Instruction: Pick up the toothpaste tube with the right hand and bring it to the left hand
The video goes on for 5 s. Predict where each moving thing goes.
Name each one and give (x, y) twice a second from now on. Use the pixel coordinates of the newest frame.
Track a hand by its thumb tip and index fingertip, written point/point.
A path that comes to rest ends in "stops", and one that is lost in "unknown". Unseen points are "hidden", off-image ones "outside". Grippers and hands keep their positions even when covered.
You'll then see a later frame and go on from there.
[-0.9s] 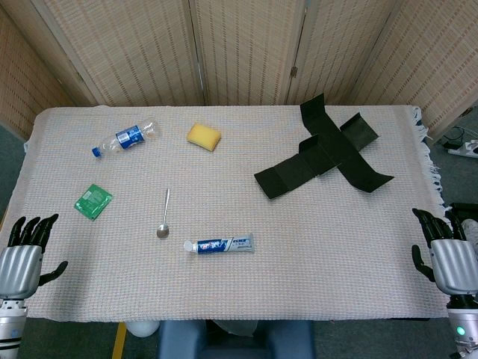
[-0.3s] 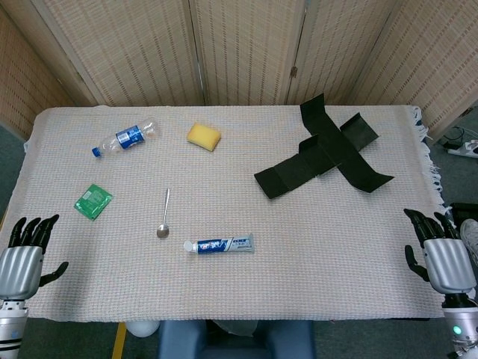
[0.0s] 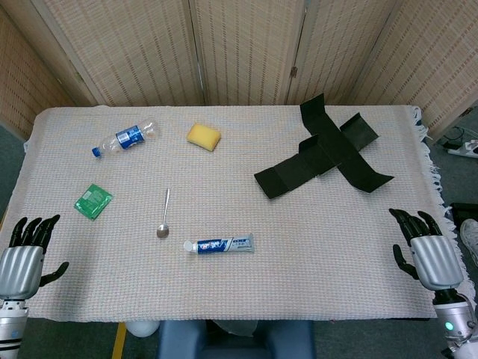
blue toothpaste tube: (221, 245) (221, 245) (221, 245) (221, 245) (221, 245) (221, 245) (219, 242) (219, 234) (223, 228) stops
left robot hand: (68, 263)/(59, 216) (68, 265)/(60, 217) (66, 266)/(58, 218) (65, 266)/(57, 219) (64, 267)/(56, 219) (64, 267)/(56, 219) (75, 264)/(71, 220) (113, 258)/(122, 227) (162, 260)/(185, 242) (179, 262)/(203, 243) (170, 257)/(192, 236)
right robot hand: (396, 245)/(390, 209) (329, 255)/(314, 211) (261, 257)/(235, 220) (239, 257)/(215, 227) (225, 256)/(204, 232) (223, 254)/(207, 235) (219, 250)/(206, 234) (219, 241)/(207, 228) (223, 235)/(208, 224) (223, 238)/(209, 227) (224, 235)/(212, 224)

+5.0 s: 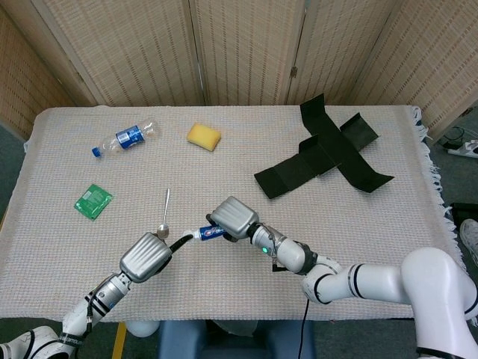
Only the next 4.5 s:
blue toothpaste tube: (225, 228) (223, 227) (219, 230) (202, 242) (191, 248) (186, 248) (181, 249) (184, 246) (215, 238) (230, 237)
left robot hand: (170, 257)/(192, 236) (166, 251)/(184, 225) (160, 241)/(167, 208) (161, 244)/(171, 199) (177, 250)/(187, 199) (181, 251)/(190, 197) (183, 250)/(188, 193) (179, 246)/(184, 191) (167, 241)/(167, 190) (158, 242)/(154, 193)
right robot hand: (224, 235)/(212, 224) (225, 233)/(215, 221) (221, 236)/(213, 222) (204, 249)/(197, 234) (190, 256)/(184, 239) (184, 256)/(178, 238) (179, 255)/(173, 235) (182, 254)/(178, 234) (212, 245)/(204, 229) (227, 245)/(217, 233)

